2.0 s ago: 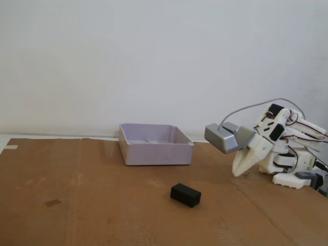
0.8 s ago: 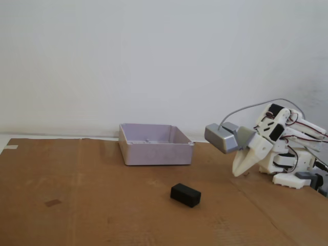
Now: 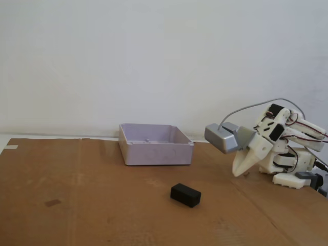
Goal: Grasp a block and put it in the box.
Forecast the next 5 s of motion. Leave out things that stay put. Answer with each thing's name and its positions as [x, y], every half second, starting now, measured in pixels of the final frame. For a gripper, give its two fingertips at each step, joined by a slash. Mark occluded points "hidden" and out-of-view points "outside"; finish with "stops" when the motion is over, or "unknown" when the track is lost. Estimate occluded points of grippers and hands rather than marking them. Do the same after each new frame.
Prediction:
gripper: [233, 174]/[233, 174] [233, 174]/[233, 174] [233, 174]/[233, 174] [230, 168]/[230, 168] [220, 148]/[220, 148] [212, 150]/[212, 150] [201, 147]/[201, 147] [194, 152]/[194, 152] [189, 158]/[189, 158] [189, 158]/[189, 158] [187, 166]/[187, 166]

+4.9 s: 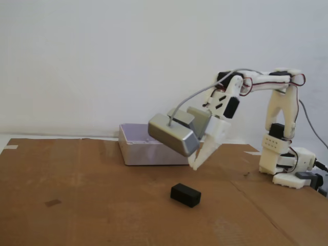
gripper: [189, 167]/[189, 167] [181, 158]/[181, 158] [181, 159]/[180, 158] [190, 169]/[171, 161] [192, 177]/[167, 167] [194, 178]/[168, 169] [200, 186]/[170, 179] [203, 191]/[173, 187] [201, 199]/[172, 197] [200, 203]/[169, 203] [196, 201]/[164, 200]

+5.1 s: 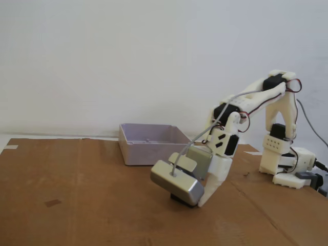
gripper: [195, 201]/[164, 199] [190, 204]/[158, 201] [190, 203]/[158, 201] [190, 204]/[158, 201] [190, 204]/[158, 202] [190, 207]/[161, 204] [189, 208]/[166, 206] [189, 209]/[171, 208] [189, 209]/[171, 207] [188, 208]/[170, 207] [184, 206]/[166, 203]

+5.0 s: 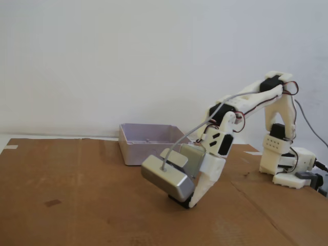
black block: [182, 197] [182, 196] [179, 194] [174, 189] [167, 173] [162, 156] [157, 135] [156, 119] [155, 110] [157, 108] [163, 117]
gripper: [184, 206]/[166, 203] [183, 205]/[165, 202] [181, 204]/[163, 200] [176, 199]/[158, 194] [167, 181]/[148, 173] [160, 163]/[142, 151] [154, 139]/[138, 123] [153, 119]/[139, 101] [149, 111]/[136, 93] [150, 106]/[139, 89] [157, 119]/[144, 104]

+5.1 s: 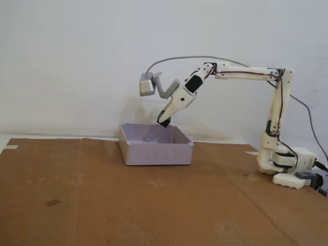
black block: [164, 119] [161, 128] [160, 135] [161, 139] [161, 140] [161, 142] [160, 145] stops
gripper: [157, 119]/[144, 105] [155, 127]/[141, 114] [154, 135]/[140, 122] [155, 142]/[141, 130] [155, 143]/[141, 131] [155, 143]/[141, 131] [155, 142]/[137, 127] [154, 144]/[135, 128] [150, 138]/[131, 121] [137, 114]/[123, 92] [132, 104]/[119, 81]

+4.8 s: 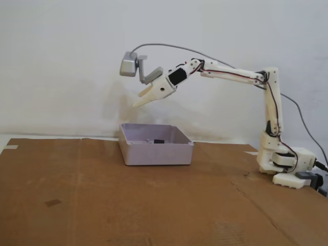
gripper: [133, 104]/[120, 80] [130, 106]/[125, 97] [130, 107]/[130, 107] [130, 109]/[130, 109] [130, 109]/[130, 109] [149, 111]/[149, 111] [179, 115]/[179, 115] [196, 122]/[196, 122] [204, 131]/[204, 131] [205, 133]/[205, 133] [205, 135]/[205, 135]

